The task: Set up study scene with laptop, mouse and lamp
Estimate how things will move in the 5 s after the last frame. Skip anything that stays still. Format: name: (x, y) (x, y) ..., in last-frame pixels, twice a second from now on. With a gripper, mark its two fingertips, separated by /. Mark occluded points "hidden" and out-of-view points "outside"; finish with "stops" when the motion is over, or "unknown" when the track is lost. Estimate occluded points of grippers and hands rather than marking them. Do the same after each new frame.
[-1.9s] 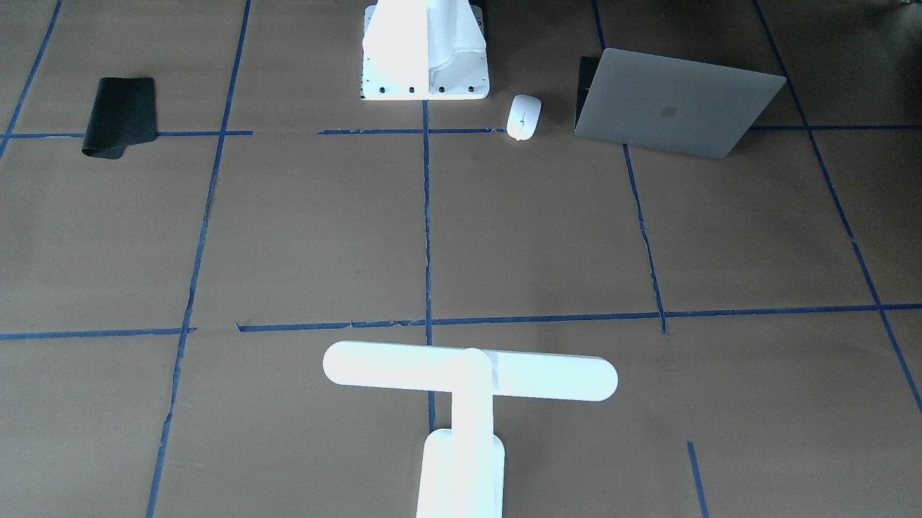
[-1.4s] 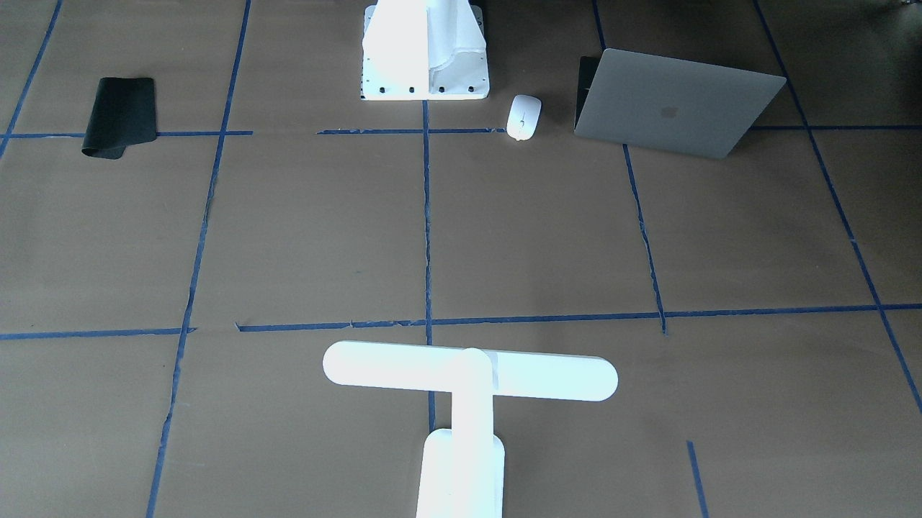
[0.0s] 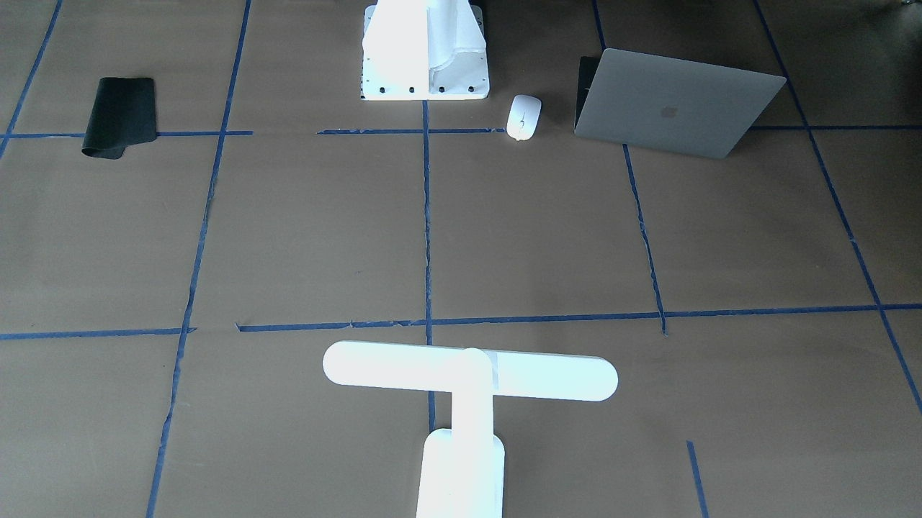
robot's left gripper: outside outside outside outside (898, 92)/(866, 113) (810, 61)/(789, 92) (759, 49)/(748, 87) (722, 49)/(718, 88) (712, 48)/(709, 88) (694, 48)/(691, 87) (694, 58)/(691, 91)

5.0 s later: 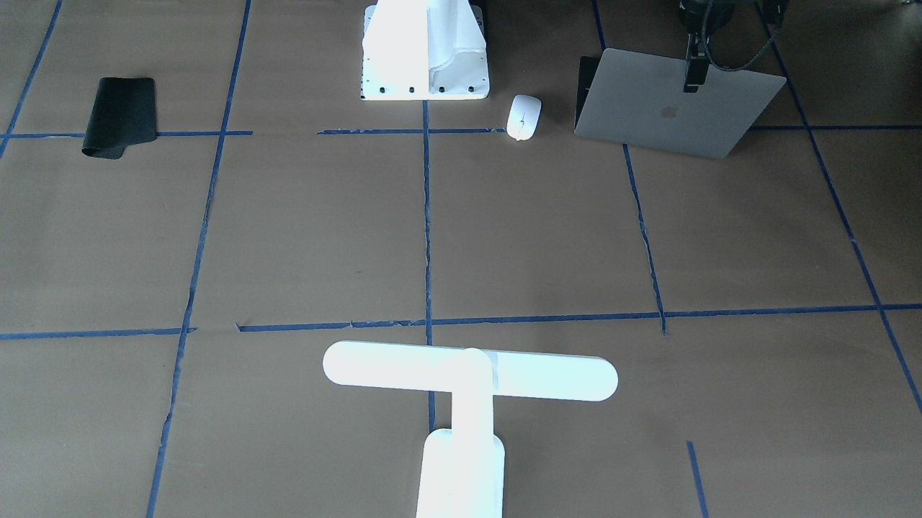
grey laptop: (671, 102) (683, 107) (720, 123) (740, 157) (712, 239) (680, 265) (586, 274) (484, 282) (462, 284) stops
robot's left gripper: (694, 56)/(691, 91) (693, 75)/(692, 85) (729, 81)/(729, 83) (769, 129)/(769, 131) (734, 213)/(735, 216) (662, 253)/(663, 256) (553, 263)/(554, 266) (486, 271)/(486, 274) (464, 283)/(464, 286) (460, 271)/(462, 295) (472, 231)/(470, 283)

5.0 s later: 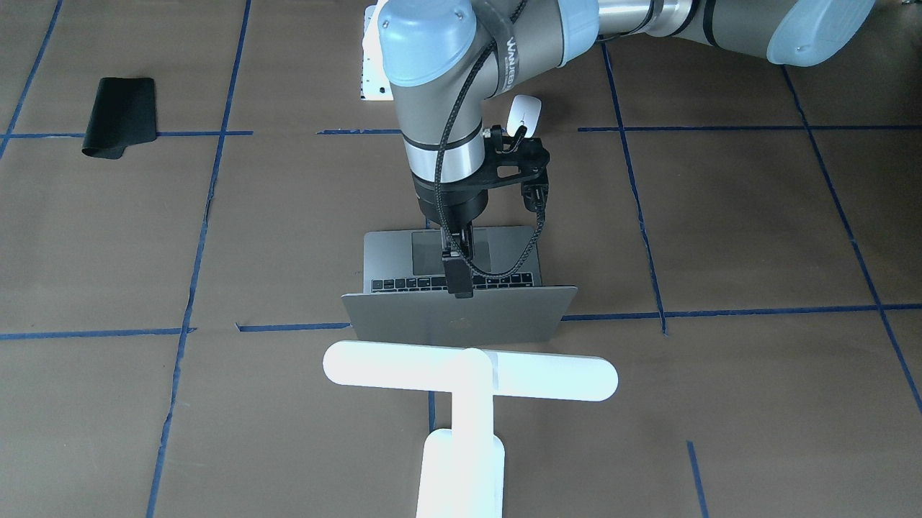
black mouse pad: (121, 115) (121, 115) (121, 115) (121, 115) (121, 115) (121, 115) (121, 115) (121, 115) (126, 118) (137, 125) (148, 131)
robot's left gripper: (469, 235)/(467, 287) (521, 187)/(504, 232) (565, 138)/(535, 171) (565, 114)/(526, 139) (563, 91)/(517, 107) (556, 82)/(508, 94) stops
robot's right gripper: outside outside outside (27, 152)/outside (86, 141)/(39, 138) (127, 135)/(83, 131) (127, 126)/(82, 121) (120, 123)/(74, 117) (114, 124)/(75, 119) (103, 123)/(95, 123) (109, 126)/(108, 126)

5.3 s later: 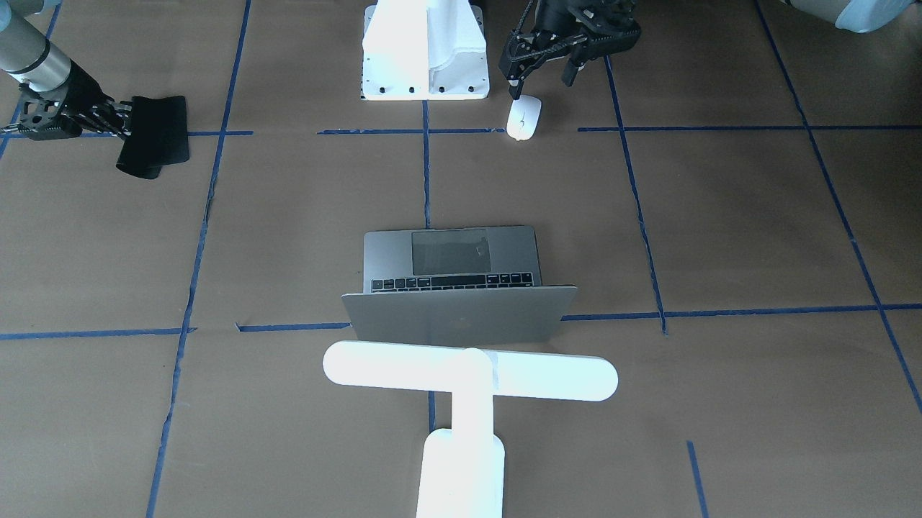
black mouse pad: (154, 135) (208, 165) (246, 194) (275, 223) (304, 252) (316, 266) stops
robot's left gripper: (563, 85)/(514, 97) (567, 85)/(518, 97) (567, 85)/(519, 97) (568, 85)/(520, 97) (568, 85)/(519, 98) (571, 87)/(523, 99) (572, 87)/(523, 93) (569, 90)/(522, 90) (555, 100)/(510, 99) (546, 114)/(503, 111) (548, 116)/(505, 114)
robot's right gripper: (136, 140)/(135, 140) (194, 168)/(193, 169) (237, 204)/(237, 204) (278, 241)/(277, 241) (295, 260)/(294, 260) (296, 267)/(276, 270) (272, 266)/(227, 269) (222, 238)/(163, 243) (127, 218)/(56, 226) (36, 208)/outside (17, 204)/outside

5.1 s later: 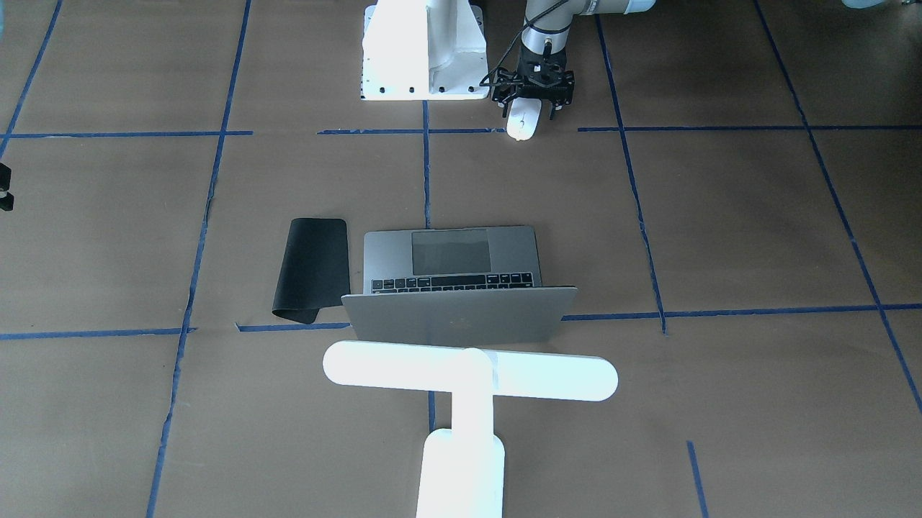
white computer mouse: (523, 117) (523, 117) (523, 117) (521, 114) (519, 111) (468, 135) (421, 159) (379, 181) (325, 208) (318, 228) (311, 248)
robot's left gripper: (548, 117)/(506, 115) (549, 120)/(507, 118) (545, 120)/(507, 118) (539, 120)/(511, 119) (536, 113)/(506, 112) (487, 134)/(455, 132) (437, 165)/(403, 163) (385, 186)/(349, 185) (345, 210)/(309, 210) (339, 242)/(303, 242) (330, 253)/(296, 254)
robot's right gripper: (14, 203)/outside (7, 203)/outside (3, 203)/outside outside outside outside outside outside stops

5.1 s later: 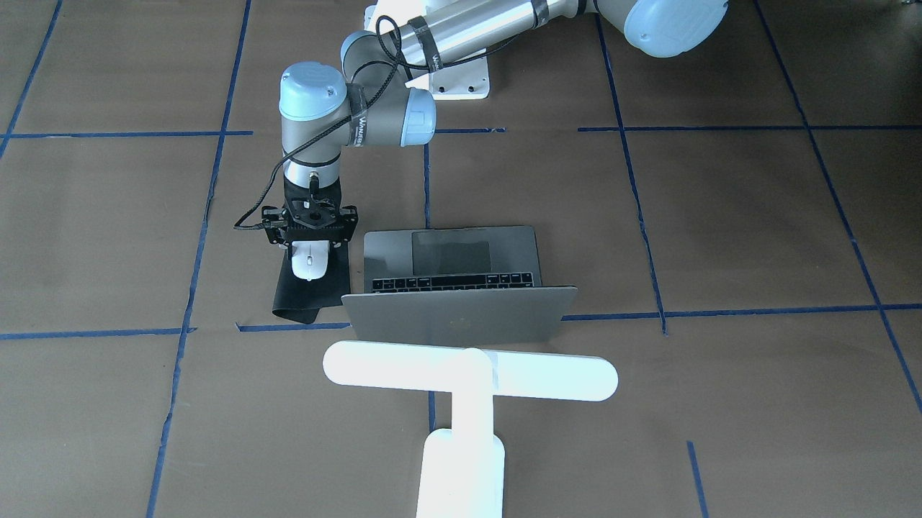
robot's left gripper: (329, 253)/(294, 254) (338, 254)/(285, 255) (352, 254)/(298, 256) (413, 215)/(360, 215) (512, 187)/(459, 183) (612, 179)/(556, 173) (733, 175)/(676, 166) (877, 171)/(818, 163) outside outside outside

